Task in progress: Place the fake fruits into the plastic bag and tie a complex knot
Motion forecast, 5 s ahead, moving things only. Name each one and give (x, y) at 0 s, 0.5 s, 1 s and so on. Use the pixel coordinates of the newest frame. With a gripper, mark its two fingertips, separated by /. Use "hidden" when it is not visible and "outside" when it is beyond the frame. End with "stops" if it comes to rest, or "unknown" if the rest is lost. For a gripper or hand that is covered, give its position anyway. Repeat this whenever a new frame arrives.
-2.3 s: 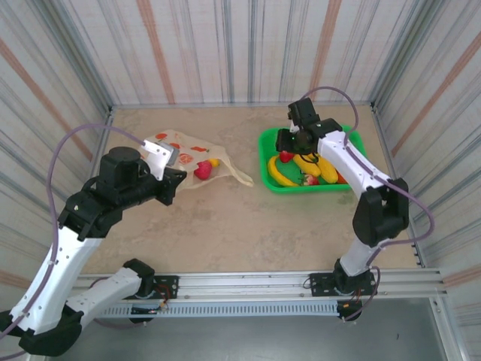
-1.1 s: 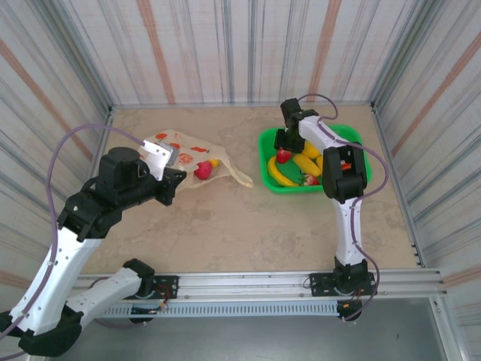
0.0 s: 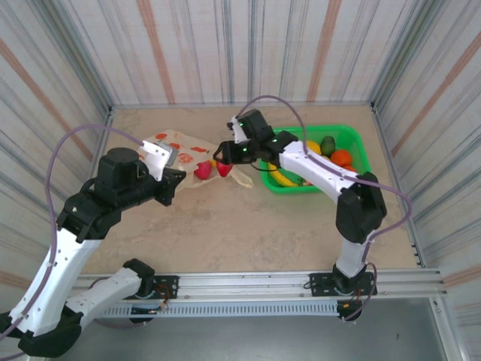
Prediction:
printed plastic bag: (188, 160) (184, 160) (179, 161) (173, 165) (171, 167) (171, 168) (171, 169) (205, 161) (217, 151) (215, 152) (211, 162)
red strawberry: (224, 167) (204, 164) (187, 161) (182, 171) (183, 178) (184, 178) (184, 178) hidden hidden (210, 166) hidden
pinkish-red fruit: (203, 170) (202, 170) (199, 170) (197, 170) (197, 170) (198, 170) (198, 169) hidden hidden (225, 162) (222, 170)
slender yellow fruit: (213, 162) (212, 163) (209, 163) hidden hidden hidden (208, 163) (245, 179) hidden hidden hidden
robot's left gripper: (184, 175)/(184, 175) (183, 176)/(183, 176) (185, 180)/(185, 180) (182, 169)/(182, 169) (179, 167)/(179, 167) (179, 167)/(179, 167) (177, 167)/(177, 167) (143, 124)/(143, 124) (160, 104)/(160, 104) (185, 123)/(185, 123) (185, 126)/(185, 126)
robot's right gripper: (215, 157)/(228, 157) (195, 167)/(208, 168) (177, 144)/(190, 148) (168, 160)/(187, 162) (195, 158)/(208, 157) (221, 183)/(239, 173) (236, 177)/(236, 177) (242, 98)/(242, 98) (247, 113)/(247, 113) (242, 135)/(249, 136) (238, 109)/(262, 111)

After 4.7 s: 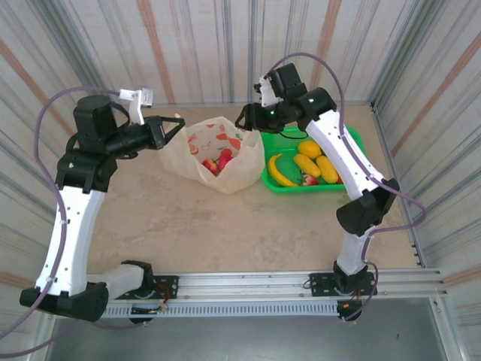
printed plastic bag: (214, 155) (209, 167) (208, 169) stops
pinkish-red fruit: (225, 162) (220, 176) stops
yellow lemon: (310, 149) (310, 149) (310, 149) (308, 150) (305, 150) (304, 151) (256, 108) (236, 135) (205, 172) (178, 202) (179, 204)
robot's left gripper: (183, 123)/(183, 123) (188, 128)/(188, 128) (194, 129)/(194, 129) (195, 129)/(195, 129) (195, 129)/(195, 129) (194, 130)/(194, 130) (193, 129)/(193, 129) (190, 129)/(190, 129) stops
robot's right gripper: (237, 126)/(254, 128) (269, 104)/(290, 109) (291, 147)/(314, 145) (294, 151)/(318, 146) (295, 154)/(310, 151) (295, 144)/(311, 142) (268, 106)/(288, 101) (214, 158)/(232, 149) (202, 159)/(223, 153) (202, 157)/(220, 152) (214, 143)/(217, 142)

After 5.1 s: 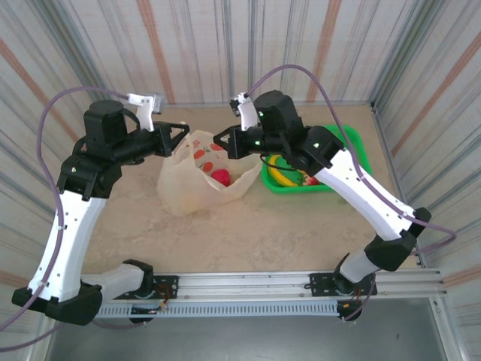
oblong yellow mango: (304, 167) (304, 167) (304, 167) (302, 161) (299, 152) (273, 134) (233, 141) (216, 151) hidden hidden hidden
robot's right gripper: (216, 140)/(216, 140) (288, 126)/(300, 129) (286, 162)/(312, 158) (293, 166)/(310, 165) (294, 152)/(302, 153) (280, 111)/(289, 109) (220, 154)/(228, 149) (210, 166)/(222, 161) (212, 156)/(224, 152) (212, 155)/(212, 155) (288, 109)/(288, 109)

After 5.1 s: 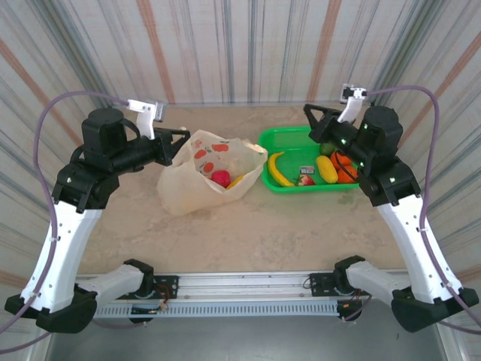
yellow lemon: (180, 205) (180, 205) (180, 205) (180, 205) (180, 205) (180, 205) (180, 205) (180, 205) (180, 205) (193, 207) (197, 208)
orange: (341, 159) (341, 159) (341, 159) (340, 155) (337, 139) (333, 123) (270, 140) (220, 154) (208, 160) hidden hidden
robot's left gripper: (188, 135)/(188, 135) (195, 139)/(195, 139) (198, 141)/(198, 141) (197, 140)/(197, 140) (196, 140)/(196, 140) (195, 139)/(195, 139) (194, 139)/(194, 139) (189, 138)/(189, 138) (187, 137)/(187, 137) (191, 137)/(191, 137) (191, 135)/(191, 135)
robot's right gripper: (305, 108)/(305, 108) (328, 140)/(341, 146) (331, 146)/(351, 157) (332, 154)/(352, 164) (330, 156)/(346, 164) (323, 119)/(340, 128) (241, 118)/(256, 111) (214, 164)/(231, 157) (204, 160)/(227, 152) (217, 144)/(219, 143) (240, 129)/(243, 128)

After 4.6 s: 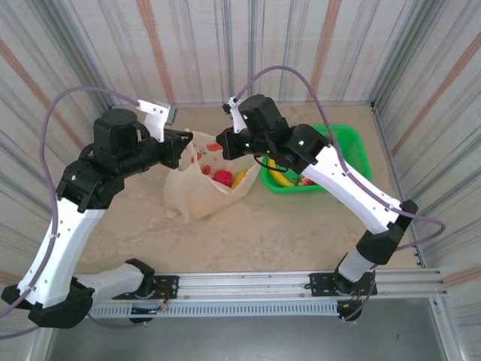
oblong yellow mango: hidden hidden (325, 169) (324, 167) (322, 161) (305, 156) (267, 153) (229, 149) (207, 159) hidden hidden
robot's left gripper: (191, 136)/(191, 136) (189, 134)/(189, 134) (186, 131)/(186, 131) (192, 140)/(192, 140) (192, 143)/(192, 143) (192, 143)/(192, 143) (192, 143)/(192, 143) stops
robot's right gripper: (218, 141)/(218, 141) (266, 119)/(272, 118) (306, 148)/(330, 151) (311, 166)/(333, 168) (311, 168)/(323, 169) (305, 150)/(316, 150) (245, 140)/(254, 134) (211, 169)/(220, 162) (203, 157)/(214, 151) (204, 163)/(215, 157) (219, 159)/(220, 158)

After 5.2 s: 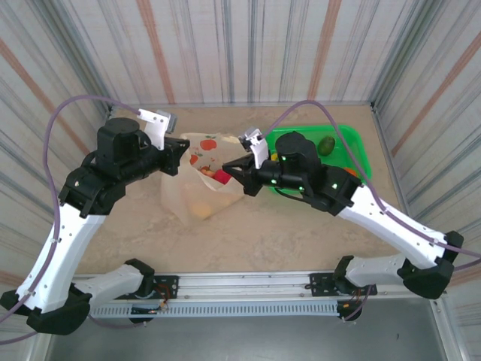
orange: (346, 177) (346, 177) (346, 177) (345, 176) (341, 174) (338, 168) (334, 148) (308, 150) (266, 177) (227, 176) (215, 154)
robot's left gripper: (188, 144)/(188, 144) (189, 144)/(189, 144) (194, 148)/(194, 148) (202, 156)/(202, 156) (201, 156)/(202, 156) (201, 156)/(201, 156) (200, 155)/(200, 155) (197, 154)/(197, 154) (191, 152)/(191, 152) (190, 153)/(190, 153) (185, 150)/(186, 150)
robot's right gripper: (225, 168)/(225, 168) (272, 147)/(277, 144) (313, 151)/(330, 157) (339, 165)/(358, 176) (335, 170)/(355, 180) (332, 164)/(347, 173) (331, 138)/(346, 149) (304, 135)/(318, 143) (264, 186)/(277, 189) (214, 165)/(228, 166) (204, 157)/(225, 157)

